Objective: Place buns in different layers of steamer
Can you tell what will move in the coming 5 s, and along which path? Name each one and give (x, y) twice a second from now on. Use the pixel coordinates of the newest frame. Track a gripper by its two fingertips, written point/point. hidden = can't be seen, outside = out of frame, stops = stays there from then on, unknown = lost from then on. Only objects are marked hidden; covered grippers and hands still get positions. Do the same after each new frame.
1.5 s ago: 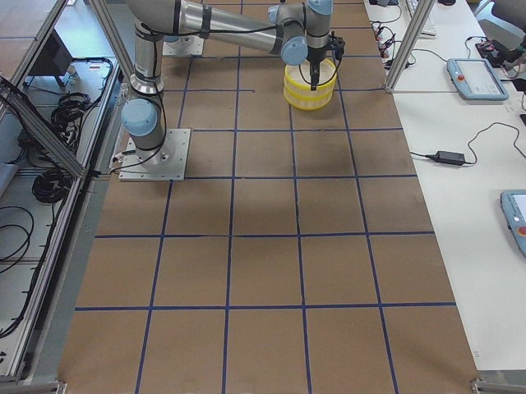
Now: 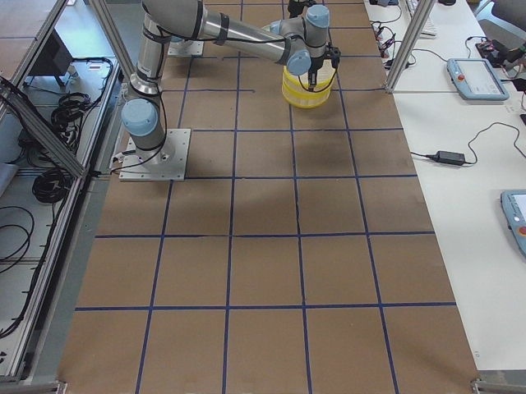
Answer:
yellow steamer layer: (309, 76) (309, 74) (309, 72) (312, 86) (313, 94) (313, 98) (313, 103) (312, 95) (309, 83) (307, 71) (309, 73)
left gripper: (312, 90)/(312, 87) (312, 90)/(312, 87) (312, 90)/(312, 86) (315, 102)/(315, 99) (316, 109)/(316, 106) (316, 114)/(316, 111) (316, 119)/(316, 116) (313, 111)/(313, 108) (309, 98)/(309, 95) (306, 85)/(306, 82) (307, 87)/(307, 83)
right gripper: (295, 44)/(295, 39) (295, 44)/(295, 39) (296, 44)/(296, 39) (300, 49)/(300, 44) (303, 54)/(303, 49) (305, 59)/(305, 54) (308, 64)/(308, 59) (302, 58)/(302, 52) (293, 48)/(293, 42) (284, 38)/(284, 32) (285, 39)/(285, 33)

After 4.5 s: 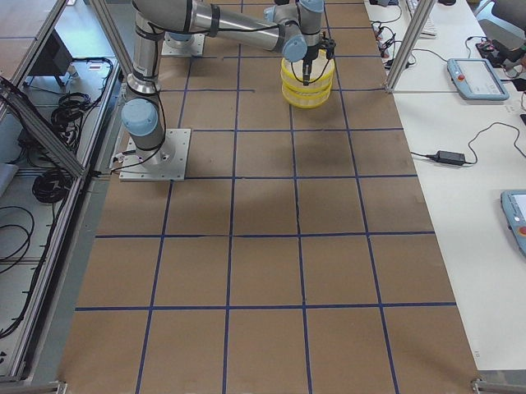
right gripper: (284, 38)/(284, 32) (285, 39)/(285, 33) (287, 40)/(287, 34) (289, 40)/(289, 35) (290, 41)/(290, 36) (292, 42)/(292, 37) (292, 42)/(292, 37) (292, 42)/(292, 37) (292, 42)/(292, 37) (292, 43)/(292, 38) (296, 47)/(296, 42)

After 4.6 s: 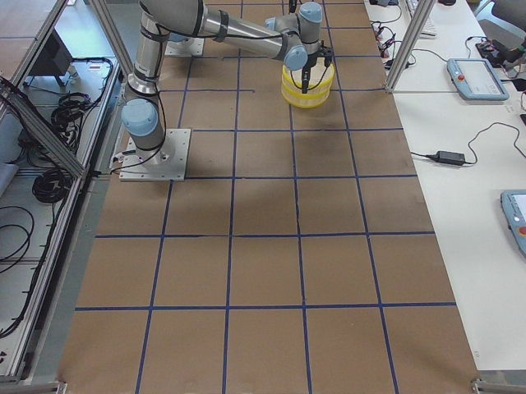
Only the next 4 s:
brown bun: hidden hidden hidden (306, 55) (309, 63) (311, 71) stops
left gripper: (304, 93)/(304, 86) (298, 85)/(298, 79) (292, 78)/(292, 72) (288, 72)/(288, 66) (288, 72)/(288, 66) (288, 71)/(288, 66) (293, 70)/(293, 64) (298, 68)/(298, 63) (301, 67)/(301, 62)
right gripper: (293, 43)/(293, 39) (297, 48)/(297, 43) (302, 53)/(302, 47) (305, 56)/(305, 50) outside outside outside outside outside

